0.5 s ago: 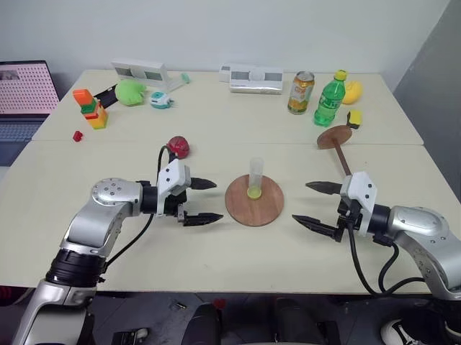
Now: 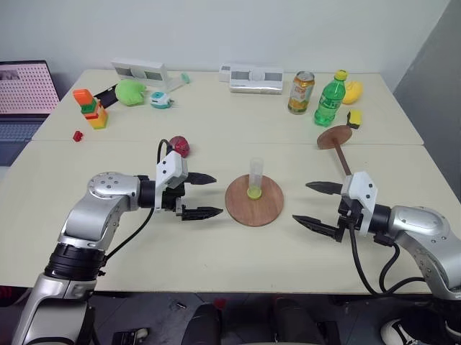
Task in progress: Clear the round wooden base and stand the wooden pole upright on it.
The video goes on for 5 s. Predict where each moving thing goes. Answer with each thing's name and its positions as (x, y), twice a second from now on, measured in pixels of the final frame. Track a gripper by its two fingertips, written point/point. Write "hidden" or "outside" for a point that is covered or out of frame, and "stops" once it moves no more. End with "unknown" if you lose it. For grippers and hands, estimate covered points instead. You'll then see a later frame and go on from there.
clear test tube with yellow cap: (256, 179) (256, 179) (256, 179) (255, 178) (254, 176) (218, 144) (210, 140) stops
left gripper: (217, 180)/(223, 211) (230, 177)/(236, 206) (243, 173)/(249, 202) (256, 168)/(262, 190) (265, 171)/(269, 181) (222, 139)/(228, 142) (206, 134)/(224, 138) (199, 137)/(223, 142) (194, 140)/(218, 147) (208, 150)/(222, 168) (228, 163)/(230, 194)
right gripper: (305, 185)/(292, 216) (305, 184)/(293, 216) (306, 183)/(294, 216) (307, 181)/(293, 214) (306, 180)/(292, 213) (303, 176)/(287, 207) (303, 174)/(286, 205) (302, 173)/(285, 204) (300, 173)/(284, 204) (321, 167)/(301, 191) (346, 159)/(323, 175)

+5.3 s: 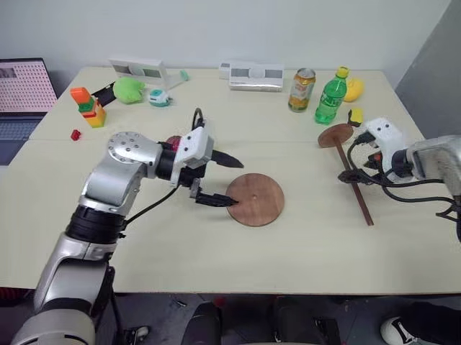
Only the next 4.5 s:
wooden pole with round top: (346, 166) (346, 164) (325, 157) (287, 141) (249, 126) (243, 128) (246, 131) (250, 137) stops
left gripper: (244, 167)/(239, 202) (249, 171)/(246, 206) (246, 176)/(243, 211) (235, 182)/(234, 215) (224, 187)/(225, 219) stops
right gripper: (362, 165)/(338, 177) (354, 171)/(341, 179) (333, 169)/(325, 176) (290, 161)/(283, 167) (246, 154)/(240, 159) (240, 156)/(234, 161) (242, 157)/(237, 162) (245, 161)/(240, 166) (248, 170)/(241, 178) (254, 184)/(242, 193)

